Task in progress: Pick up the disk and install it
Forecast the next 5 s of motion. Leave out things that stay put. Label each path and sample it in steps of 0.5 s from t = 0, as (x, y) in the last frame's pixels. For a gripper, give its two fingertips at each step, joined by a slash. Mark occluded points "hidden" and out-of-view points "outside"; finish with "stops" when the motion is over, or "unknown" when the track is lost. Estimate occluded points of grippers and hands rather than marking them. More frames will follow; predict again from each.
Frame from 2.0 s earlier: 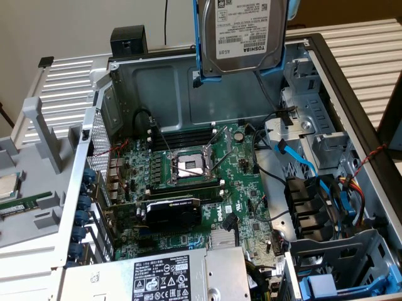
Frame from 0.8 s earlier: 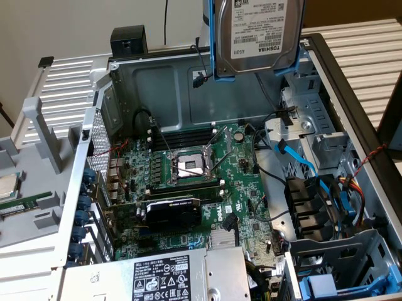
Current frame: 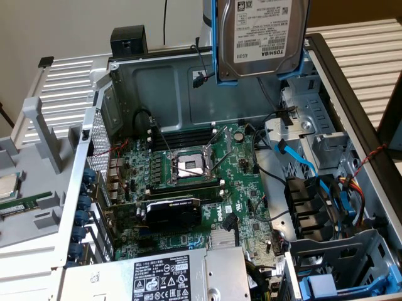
hard disk in blue caddy: (263, 4) (267, 5) (271, 6) (276, 7) (281, 7) (286, 8) (291, 9) (297, 9) (303, 9) (308, 11) (313, 13)

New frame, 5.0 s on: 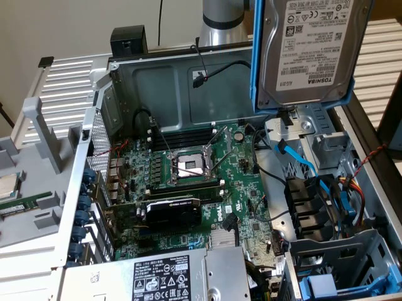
hard disk in blue caddy: (313, 13) (319, 15) (325, 18) (330, 21) (338, 19) (345, 17) (352, 15) (360, 13) (365, 14) (370, 16) (374, 18)

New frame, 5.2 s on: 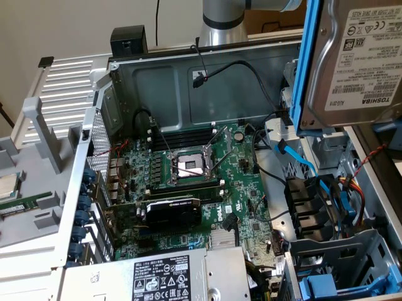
hard disk in blue caddy: (376, 19) (376, 18) (376, 18) (377, 19) (378, 20) (381, 24) (387, 32) (392, 44) (397, 61) (400, 79) (401, 94)

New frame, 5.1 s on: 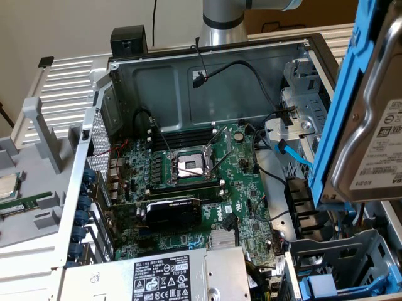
hard disk in blue caddy: (401, 97) (401, 99) (401, 105) (401, 115) (401, 126) (401, 139) (400, 152) (398, 162) (396, 170) (392, 175) (388, 180)
black robot gripper: outside outside outside outside outside outside outside outside (400, 145)/(393, 131) (397, 153)/(389, 138) (394, 161)/(385, 146)

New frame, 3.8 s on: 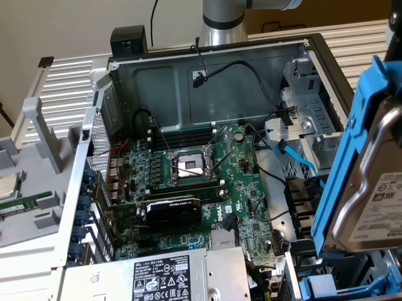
hard disk in blue caddy: (397, 168) (393, 173) (390, 178) (386, 183) (381, 185) (380, 183) (380, 185) (378, 186) (374, 181) stops
black robot gripper: (401, 142)/(394, 129) (398, 150)/(390, 136) (395, 158)/(387, 143) (392, 165)/(383, 150) (388, 169)/(378, 153) (386, 168)/(376, 151) (385, 170)/(375, 154) (384, 171)/(374, 155) (379, 166)/(370, 150) stops

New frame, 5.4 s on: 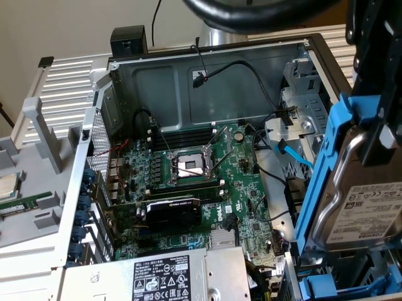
hard disk in blue caddy: (371, 179) (370, 180) (370, 181) (370, 182) (370, 185) (369, 187) (369, 189) (369, 191) (368, 193) (368, 195) (367, 198)
black robot gripper: (375, 164)/(366, 149) (375, 166)/(366, 150) (375, 167)/(366, 151) (375, 168)/(366, 152) (375, 170)/(366, 155) (374, 172)/(365, 157) (374, 175)/(365, 159) (373, 177)/(364, 161) (373, 180)/(364, 164) (372, 182)/(363, 167) (371, 185)/(362, 169)

